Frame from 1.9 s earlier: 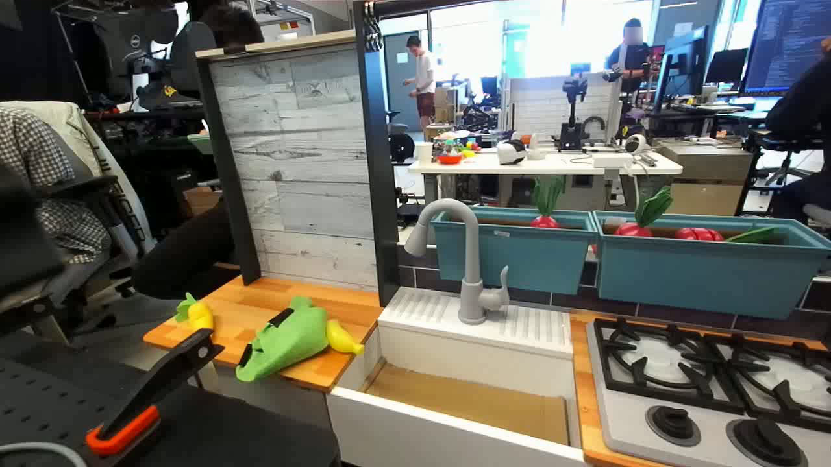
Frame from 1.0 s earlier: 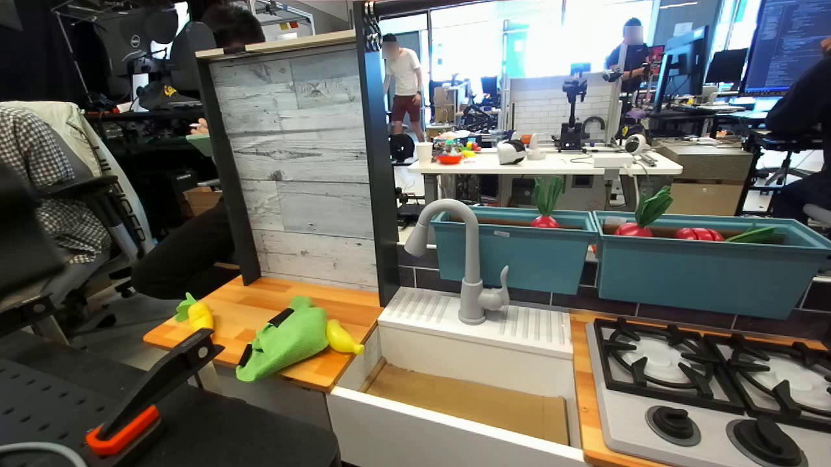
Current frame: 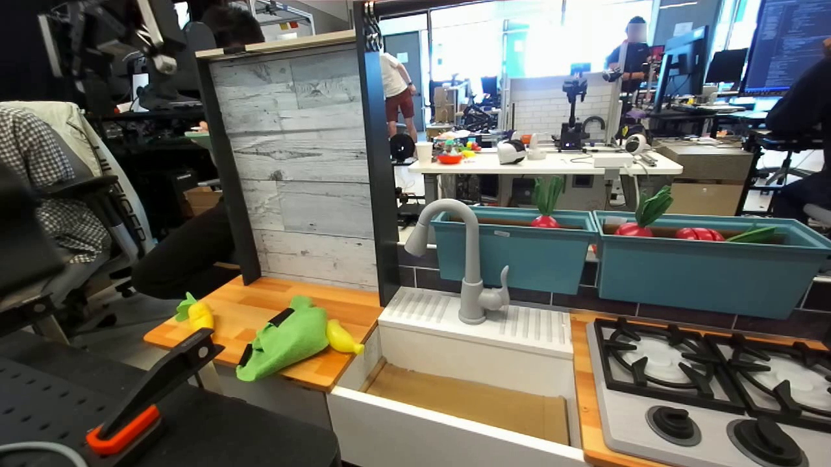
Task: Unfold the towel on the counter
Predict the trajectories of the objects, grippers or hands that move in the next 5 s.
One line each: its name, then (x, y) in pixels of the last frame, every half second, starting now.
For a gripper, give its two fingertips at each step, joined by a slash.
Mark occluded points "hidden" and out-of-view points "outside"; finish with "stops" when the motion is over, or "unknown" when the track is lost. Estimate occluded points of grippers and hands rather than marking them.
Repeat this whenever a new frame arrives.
gripper: (171, 100)/(113, 117) (241, 197)/(191, 202) (260, 241)/(213, 243) (261, 251)/(214, 252) (270, 279)/(226, 277) (281, 302)/(242, 300) (288, 309)/(250, 306) (287, 314)/(254, 311) (279, 320)/(268, 319) (276, 322)/(271, 321) (286, 324)/(259, 320)

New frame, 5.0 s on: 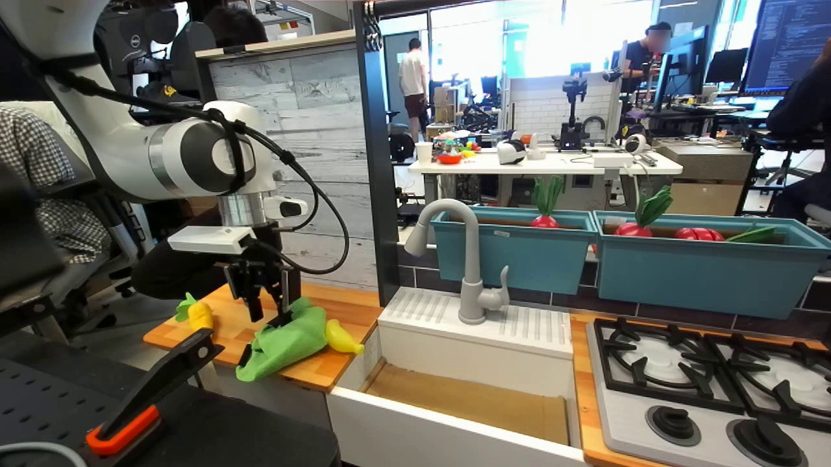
green towel: (284, 340) (283, 340) (283, 339) (282, 326) (276, 307) (263, 284) (259, 268) (258, 292) (256, 315) (256, 335) (257, 353)
yellow toy banana: (341, 339) (340, 339) (340, 339) (337, 330) (334, 320) stops
gripper: (286, 324)/(259, 320) (278, 326)/(269, 324) (274, 325)/(273, 325) (278, 304)/(276, 304) (267, 259)/(265, 259) (252, 230)/(251, 230) (254, 199)/(252, 199) (252, 226)/(250, 226) (256, 283)/(254, 283) (267, 342)/(266, 341) (282, 371)/(267, 366)

